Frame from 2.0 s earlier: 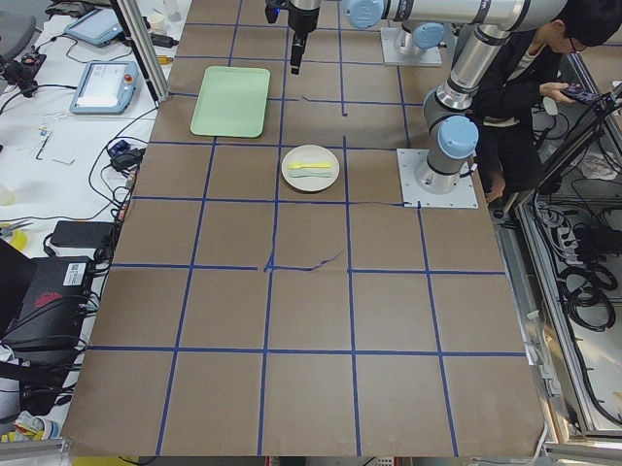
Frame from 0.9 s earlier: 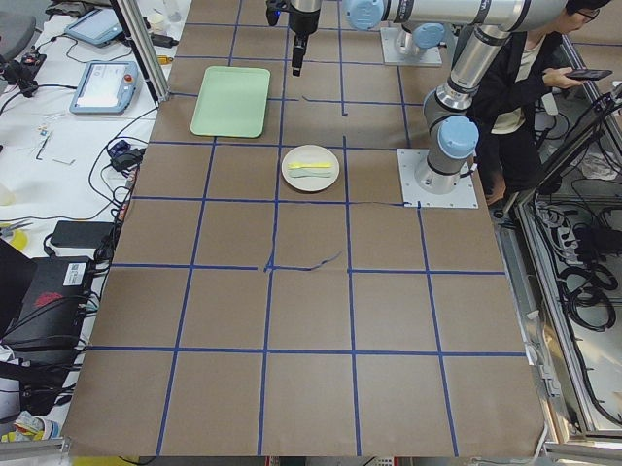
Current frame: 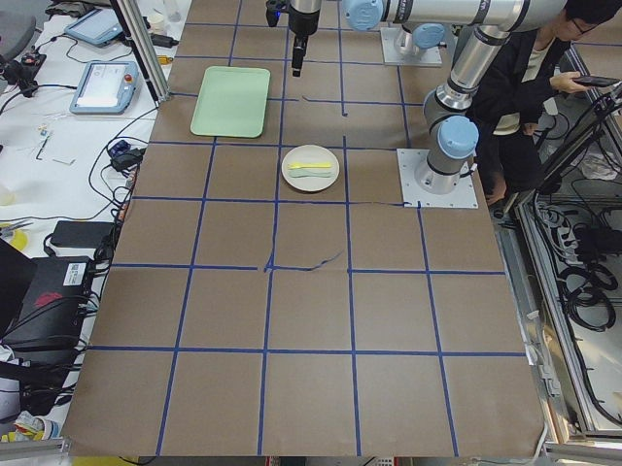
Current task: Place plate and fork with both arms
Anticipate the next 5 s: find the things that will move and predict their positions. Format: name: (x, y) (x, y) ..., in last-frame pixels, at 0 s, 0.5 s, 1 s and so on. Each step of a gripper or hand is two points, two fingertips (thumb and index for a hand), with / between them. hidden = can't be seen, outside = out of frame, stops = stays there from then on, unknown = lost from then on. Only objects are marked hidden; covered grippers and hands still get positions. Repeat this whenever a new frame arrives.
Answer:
white round plate: (310, 168) (310, 168) (310, 168) (310, 168) (310, 168) (294, 154) (277, 140) hidden hidden hidden (227, 95)
yellow plastic fork: (310, 165) (310, 165) (310, 165) (310, 165) (310, 165) (294, 151) (277, 137) hidden hidden hidden hidden
pale green plastic spoon: (310, 174) (310, 174) (310, 174) (310, 174) (310, 174) (294, 160) (278, 145) hidden hidden hidden hidden
right gripper: (296, 78)/(296, 73) (297, 81)/(297, 76) (301, 115)/(301, 109) (304, 155)/(304, 148) (308, 195)/(308, 187) (291, 184)/(291, 177) (272, 170)/(272, 165) (241, 147)/(241, 143) (212, 124)/(212, 120) (213, 121)/(213, 116) (219, 114)/(219, 108)
human hand on the left: (580, 74)/(590, 87) (584, 73)/(593, 87) (583, 73)/(593, 86) (581, 72)/(591, 86) (579, 72)/(590, 85) (580, 76)/(591, 89) (580, 79)/(592, 93) (581, 81)/(592, 95) (584, 87)/(595, 100) (598, 107)/(606, 122) (607, 122)/(614, 140)
human hand on the right: (526, 130)/(531, 135) (523, 131)/(529, 137) (542, 113)/(548, 118) (564, 91)/(571, 96) (586, 69)/(594, 75) (590, 66)/(598, 72) (593, 64)/(601, 70) (597, 59)/(606, 65) (602, 54)/(611, 60) outside outside

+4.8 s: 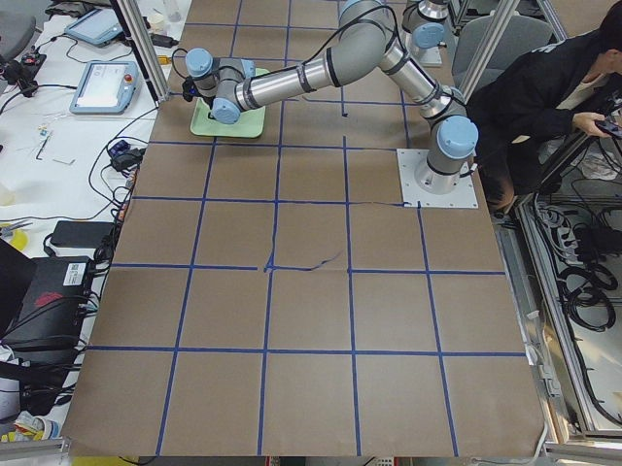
right gripper: (213, 119)/(213, 114) (226, 107)/(226, 101) (250, 95)/(250, 90) (281, 84)/(281, 79) (312, 72)/(312, 67) (310, 74)/(310, 69) (307, 76)/(307, 72) stops
left gripper: outside outside outside outside outside outside outside (237, 69)/(237, 64) (238, 84)/(238, 79) (239, 95)/(239, 90) (238, 97)/(238, 93)
human hand on the left: (605, 117)/(611, 134) (610, 128)/(616, 145) (612, 124)/(618, 142) (611, 111)/(617, 128) (609, 98)/(616, 113) outside outside outside outside (544, 100)/(558, 105) (538, 63)/(552, 66)

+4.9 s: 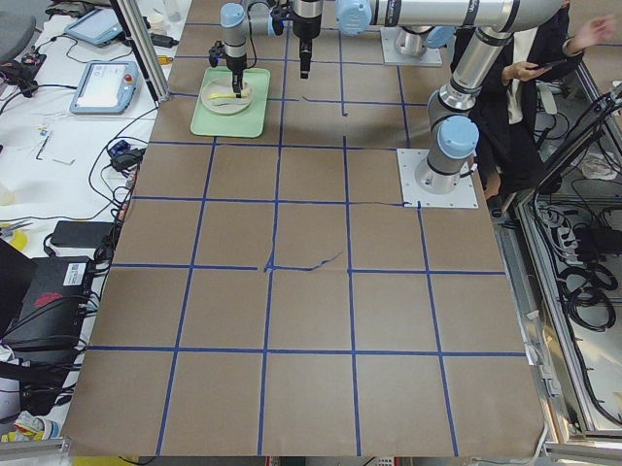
yellow plastic fork: (227, 95) (227, 91) (226, 87) (229, 82) (234, 78) (239, 74) stops
left gripper: (238, 98)/(238, 93) (237, 95)/(237, 90) (236, 91)/(236, 87) (239, 87)/(239, 83) (243, 82)/(243, 78) (247, 78)/(247, 74) outside outside outside outside outside
human hand on the left: (537, 65)/(551, 68) (540, 56)/(555, 59) (543, 47)/(560, 49) (545, 43)/(560, 44) (546, 41)/(558, 40) stops
human hand on the right: (592, 20)/(612, 16) outside outside outside outside (515, 95)/(520, 104) stops

